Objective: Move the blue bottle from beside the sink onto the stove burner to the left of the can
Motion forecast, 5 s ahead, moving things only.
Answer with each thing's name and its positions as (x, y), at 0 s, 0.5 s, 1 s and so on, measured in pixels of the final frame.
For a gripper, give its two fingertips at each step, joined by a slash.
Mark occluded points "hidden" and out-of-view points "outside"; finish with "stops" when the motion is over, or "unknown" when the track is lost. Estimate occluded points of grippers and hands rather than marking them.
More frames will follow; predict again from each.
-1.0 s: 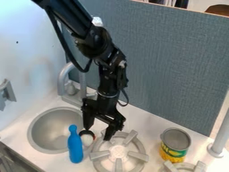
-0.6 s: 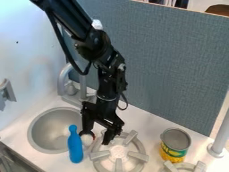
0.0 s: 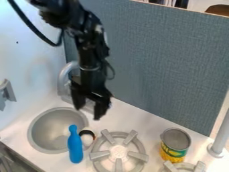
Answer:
blue bottle: (75, 145) (75, 145) (75, 145) (75, 146) (74, 145) (72, 144) (83, 142) (97, 139) (106, 138) (111, 139) (115, 141)
black robot gripper: (78, 109)/(96, 119) (62, 106)/(78, 117) (71, 125)/(84, 138) (65, 126)/(79, 138) (62, 128)/(76, 139) (66, 132)/(73, 139) (77, 130)/(83, 136) (91, 127)/(97, 132) (100, 126)/(107, 130) (105, 127)/(111, 132) (109, 129)/(116, 134)

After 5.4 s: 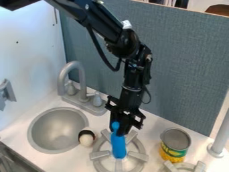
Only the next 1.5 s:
black robot gripper: (112, 131)/(119, 135) (109, 129)/(124, 140) (101, 110)/(119, 121) (93, 108)/(110, 119)

